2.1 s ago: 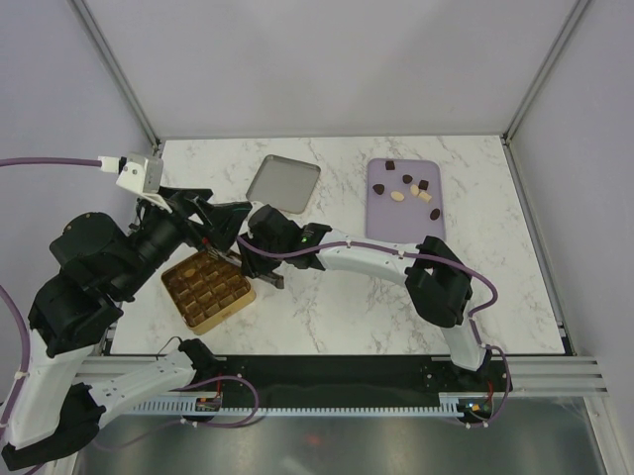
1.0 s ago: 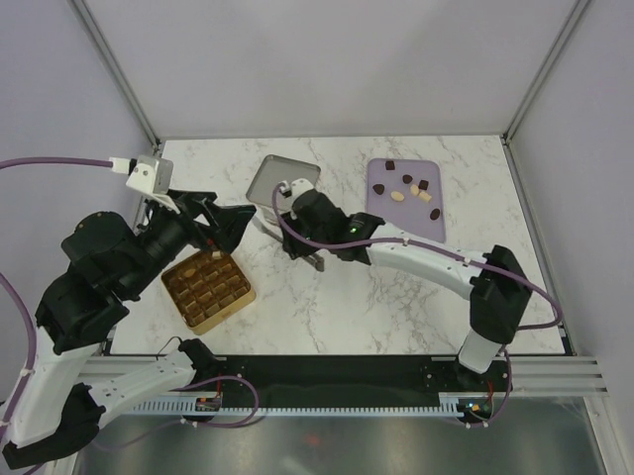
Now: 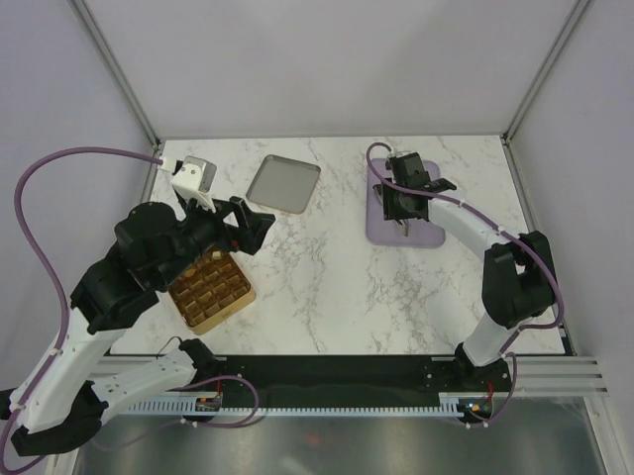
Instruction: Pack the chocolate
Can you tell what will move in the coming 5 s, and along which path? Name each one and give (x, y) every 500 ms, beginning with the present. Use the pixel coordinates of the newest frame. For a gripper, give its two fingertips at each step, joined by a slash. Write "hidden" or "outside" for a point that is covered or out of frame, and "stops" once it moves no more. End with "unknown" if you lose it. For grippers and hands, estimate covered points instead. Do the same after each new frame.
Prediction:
metal tongs: (392, 208) (392, 209) (384, 205) (325, 224) (250, 266) (221, 291) (218, 297) (217, 292) (218, 285) (298, 236) (384, 206)
dark heart-shaped chocolate: (378, 188) (378, 188) (368, 178) (299, 195) (212, 244) (179, 275) (176, 285) (178, 289) stops
robot's left gripper: (236, 204)/(273, 215) (238, 204)/(275, 215) (238, 193)/(275, 204) (222, 190)/(260, 201) (194, 182)/(231, 191) (195, 182)/(233, 191) (192, 183)/(231, 192) (199, 181)/(238, 190) (199, 182)/(238, 190) (208, 183)/(247, 192) (237, 195)/(276, 204)
robot's right gripper: (388, 215)/(402, 213) (386, 214)/(400, 213) (386, 208)/(396, 207) (320, 229)/(329, 226) (248, 277)/(255, 271) (219, 297)/(226, 290) (221, 305)/(228, 297) (216, 304)/(226, 293) (217, 295)/(226, 285) (276, 242)/(286, 235) (386, 209)/(400, 209)

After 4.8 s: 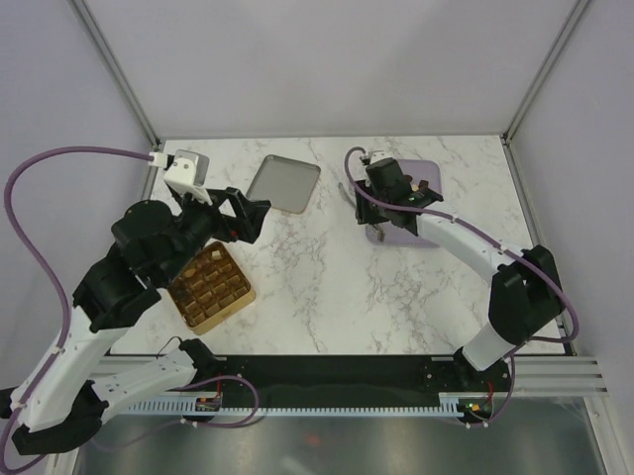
metal tongs: (365, 209) (408, 203) (408, 211) (404, 214) (340, 221) (256, 260) (230, 287) (228, 291) (228, 292) (231, 288) (284, 250)
white oval chocolate: hidden (397, 196) (397, 196) (394, 195) (318, 196) (221, 241) (193, 271) (190, 276) (191, 280) (195, 285) (195, 285)
robot's left gripper: (229, 192)/(268, 201) (238, 196)/(276, 206) (238, 197)/(276, 206) (239, 197)/(278, 207) (230, 190)/(268, 200) (210, 185)/(247, 195) (200, 188)/(237, 199) (201, 189)/(237, 199) (201, 189)/(237, 199) (201, 189)/(237, 199) (211, 189)/(248, 200)
robot's right gripper: (356, 216)/(369, 214) (401, 211)/(416, 212) (402, 217)/(417, 217) (399, 217)/(409, 218) (334, 226)/(342, 223) (251, 260)/(259, 255) (228, 295)/(235, 289) (227, 296)/(234, 290) (227, 299)/(237, 291) (228, 296)/(238, 287) (275, 250)/(285, 244)

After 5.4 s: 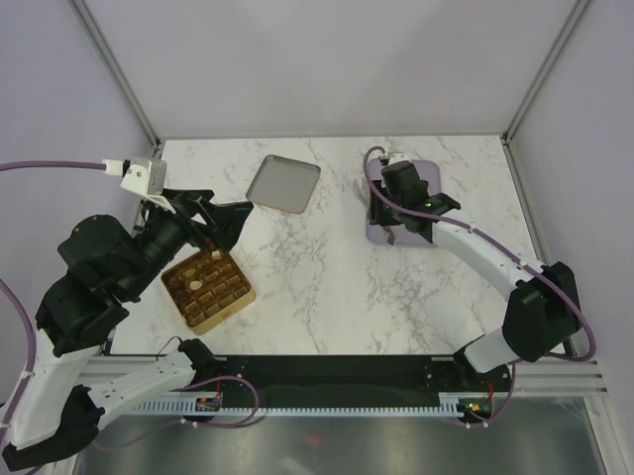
metal tongs: (377, 211) (413, 216) (435, 223) (438, 228) (438, 231) (432, 234) (397, 232) (329, 239) (255, 270) (242, 287) (243, 289)
dark oval chocolate: hidden hidden hidden hidden hidden hidden hidden (307, 210) (223, 247) (205, 267) (208, 269)
robot's left gripper: (215, 191)/(252, 201) (222, 195)/(258, 207) (225, 196)/(261, 207) (225, 196)/(261, 207) (228, 196)/(265, 208) (234, 196)/(271, 207) (239, 193)/(276, 204) (229, 187)/(267, 197) (206, 176)/(244, 183) (202, 176)/(240, 183) (199, 178)/(237, 185)
robot's right gripper: (368, 216)/(380, 215) (420, 225)/(432, 227) (428, 225)/(441, 228) (431, 235)/(443, 238) (430, 235)/(443, 238) (428, 236)/(438, 238) (408, 233)/(417, 234) (324, 237)/(331, 236) (250, 278)/(257, 275) (241, 294)/(248, 289) (241, 295)/(251, 288)

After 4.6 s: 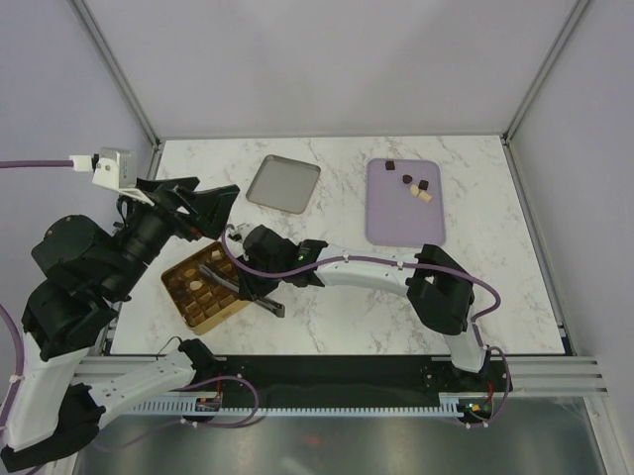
metal tongs: (242, 290) (244, 288) (244, 280) (249, 263) (344, 224) (420, 194) (429, 197) (430, 201) (428, 207) (404, 213) (379, 218)
white rectangular chocolate: (425, 196) (425, 196) (425, 196) (425, 196) hidden hidden hidden hidden (419, 194) (393, 197) (365, 200)
robot's left gripper: (200, 177)/(237, 184) (201, 178)/(239, 185) (223, 174)/(263, 180) (226, 173)/(265, 178) (253, 168)/(293, 175) (267, 175)/(305, 185) (269, 185)/(305, 195) (264, 187)/(300, 197) (262, 188)/(297, 199) (258, 190)/(294, 201) (252, 190)/(288, 201)
robot's right gripper: (242, 296)/(250, 291) (242, 294)/(252, 287) (238, 287)/(249, 279) (247, 269)/(258, 260) (342, 216)/(355, 214) (417, 199)/(431, 201) (426, 203)/(441, 205) (424, 206)/(439, 209) (422, 212)/(436, 214) (421, 218)/(434, 219) (402, 222)/(411, 222)

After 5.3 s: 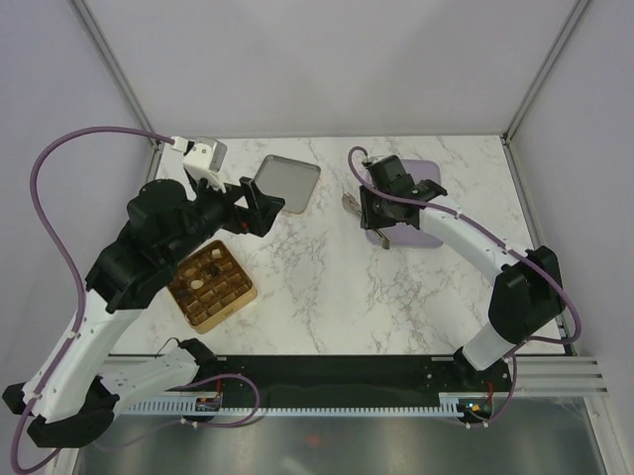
metal tongs: (366, 221) (325, 236) (292, 254) (258, 272) (259, 269) (273, 253) (346, 210) (413, 193) (424, 195) (423, 198) (423, 202)
white rectangular chocolate: (350, 202) (302, 217) (264, 238) (226, 258) (226, 261) stops
robot's left gripper: (245, 189)/(282, 199) (213, 181)/(249, 190) (205, 182)/(242, 190) (206, 182)/(243, 190) (207, 182)/(244, 191) (208, 183)/(245, 191) (228, 194)/(265, 202) (250, 208)/(285, 216) stops
robot's right gripper: (363, 225)/(371, 224) (281, 244)/(288, 241) (258, 272)/(264, 267) (258, 278)/(264, 273) (256, 278)/(266, 271) (259, 266)/(270, 258) (349, 207)/(361, 205) (419, 197)/(432, 199) (419, 201)/(433, 203) (417, 204)/(431, 206) (418, 204)/(428, 206)

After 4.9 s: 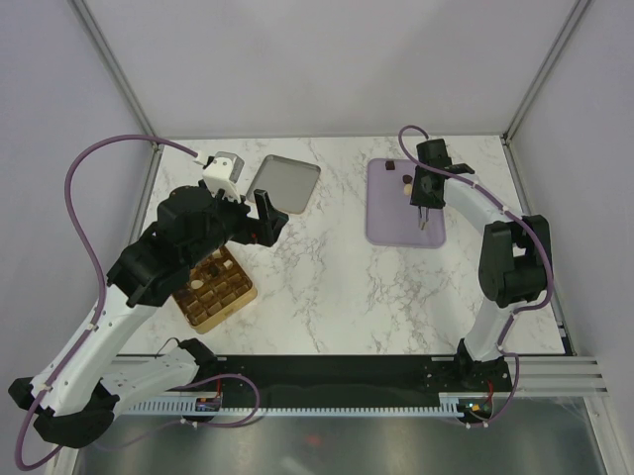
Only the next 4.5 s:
metal tongs: (423, 201) (405, 208) (366, 221) (286, 257) (265, 286) (267, 284) (287, 264) (339, 221) (395, 196) (413, 189)
dark square chocolate: hidden hidden (350, 195) (256, 236) (231, 268) (237, 272) (239, 279) stops
robot's left gripper: (250, 208)/(286, 216) (249, 205)/(284, 213) (240, 197)/(277, 205) (195, 186)/(230, 194) (189, 188)/(224, 196) (190, 189)/(225, 197) (192, 190)/(227, 198) (205, 192)/(242, 199) (248, 204)/(284, 211) (256, 208)/(291, 215)
robot's right gripper: (418, 204)/(429, 206) (422, 215)/(431, 216) (359, 222)/(368, 221) (283, 260)/(291, 256) (264, 290)/(272, 284) (263, 293)/(273, 286) (259, 285)/(271, 277) (312, 231)/(325, 227) (397, 201)/(411, 202) (410, 192)/(423, 193)

